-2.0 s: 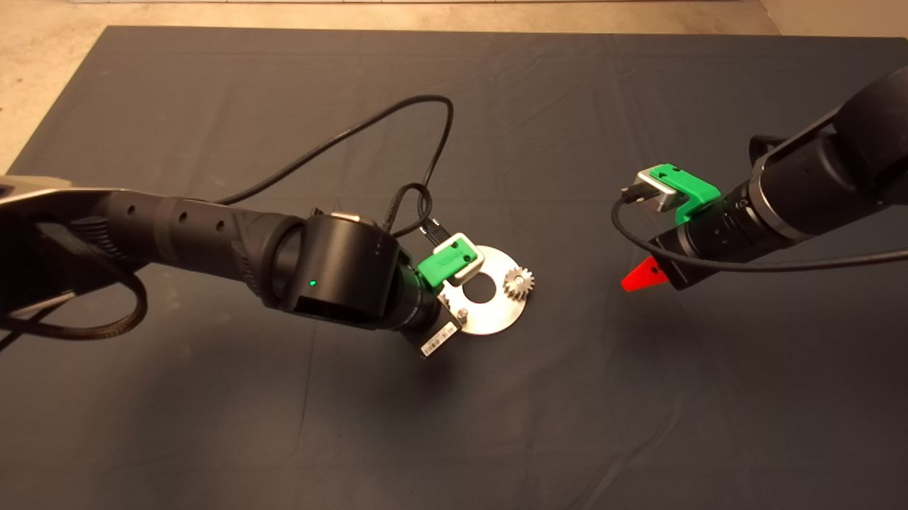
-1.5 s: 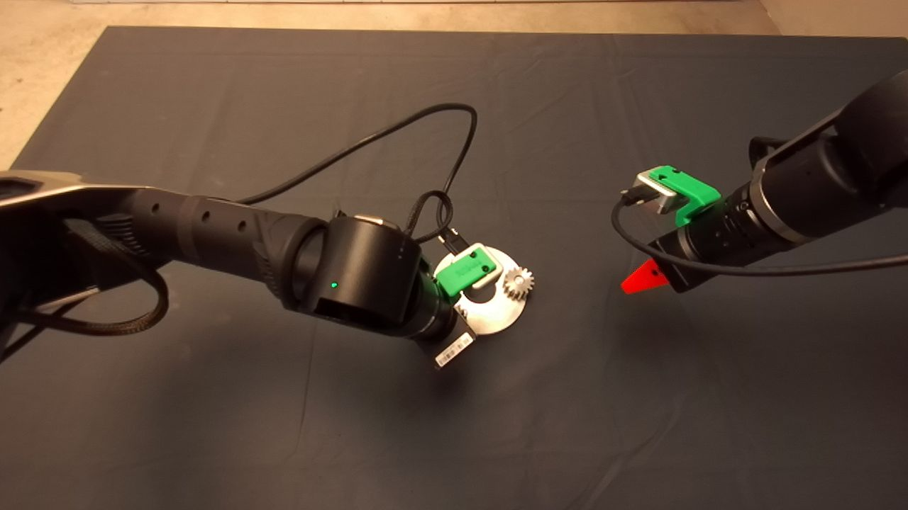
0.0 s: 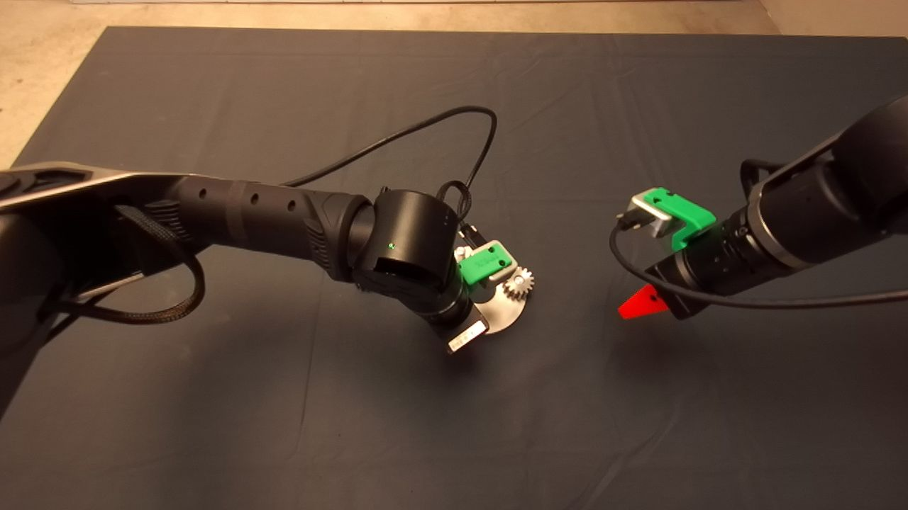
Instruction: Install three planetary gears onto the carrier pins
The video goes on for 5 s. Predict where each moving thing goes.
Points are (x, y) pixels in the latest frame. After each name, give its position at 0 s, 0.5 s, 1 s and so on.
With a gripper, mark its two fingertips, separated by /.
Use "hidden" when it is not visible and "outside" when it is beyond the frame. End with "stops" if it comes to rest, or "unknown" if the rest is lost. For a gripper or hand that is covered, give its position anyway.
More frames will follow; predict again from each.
robot's right gripper: (625, 312)/(652, 296) (645, 320)/(672, 305) (644, 322)/(671, 307) stops

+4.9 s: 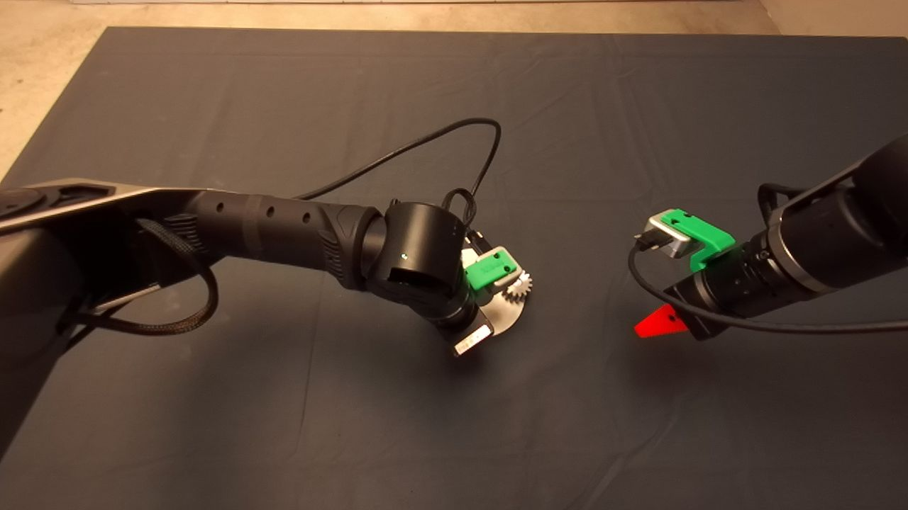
robot's left gripper: (455, 313)/(465, 327) (453, 309)/(468, 329) (449, 305)/(471, 333) (387, 284)/(409, 310) (361, 265)/(381, 292) (340, 248)/(359, 275) (328, 243)/(347, 268) (328, 245)/(350, 268) (333, 253)/(355, 276) (342, 256)/(366, 278) (352, 257)/(376, 278)

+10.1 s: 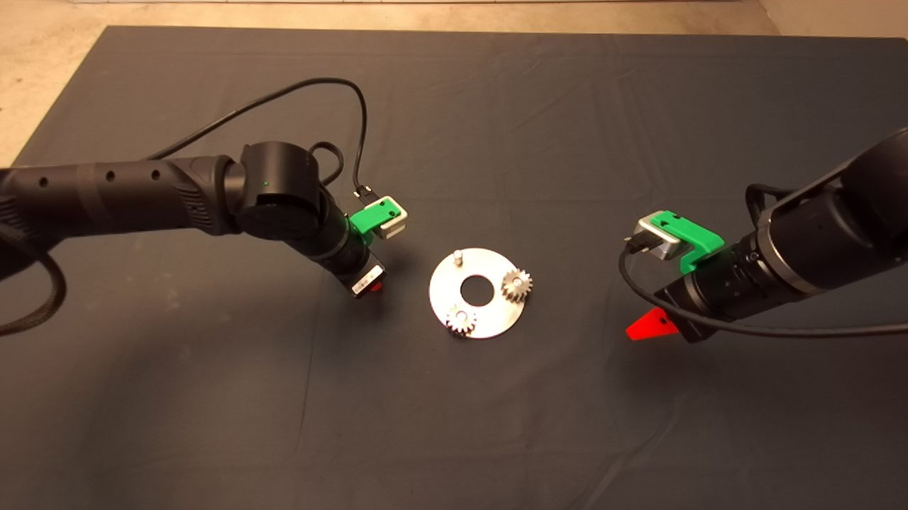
small silver gear: hidden hidden (366, 275) (368, 276) (376, 277) (399, 262) (428, 264) hidden hidden hidden hidden
robot's left gripper: (358, 264)/(375, 283) (354, 270)/(369, 286) (355, 271)/(368, 284) (357, 272)/(367, 283) (369, 284)/(377, 294) (369, 254)/(376, 264) (422, 260)/(429, 271) (419, 245)/(426, 255) (432, 241)/(439, 251) (453, 245)/(460, 255) (454, 244)/(461, 254)

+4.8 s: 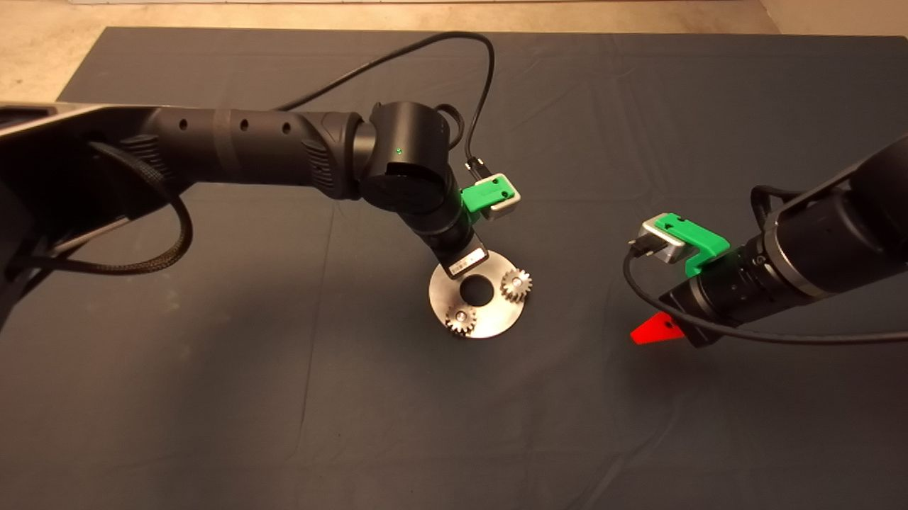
robot's right gripper: (638, 333)/(664, 317) (638, 333)/(664, 317) (637, 333)/(663, 317) (637, 333)/(663, 317) (637, 333)/(663, 317) (637, 333)/(663, 317) (637, 333)/(663, 317) (636, 333)/(662, 317) (633, 336)/(659, 319) (619, 343)/(643, 325) (621, 343)/(645, 325)

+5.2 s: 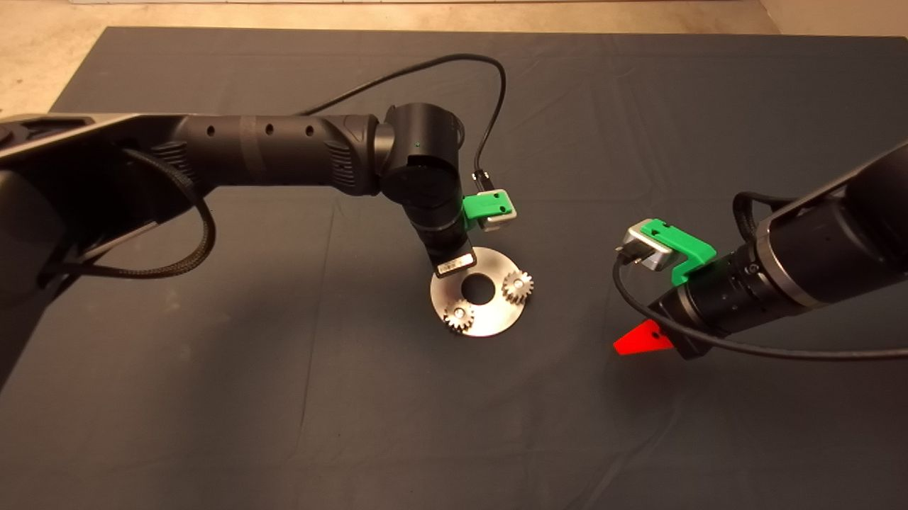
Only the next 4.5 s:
robot's left gripper: (447, 248)/(451, 258) (448, 246)/(452, 256) (438, 219)/(443, 229) (436, 232)/(441, 241) (432, 241)/(436, 251) (442, 252)/(446, 263) (439, 257)/(443, 268) (445, 248)/(448, 259) (446, 243)/(449, 253) (464, 244)/(466, 254)
robot's right gripper: (621, 343)/(645, 325) (621, 343)/(645, 325) (620, 343)/(644, 325) (622, 341)/(647, 323) (759, 321)/(794, 307) (763, 324)/(798, 306) (754, 352)/(791, 338) (758, 368)/(795, 354) stops

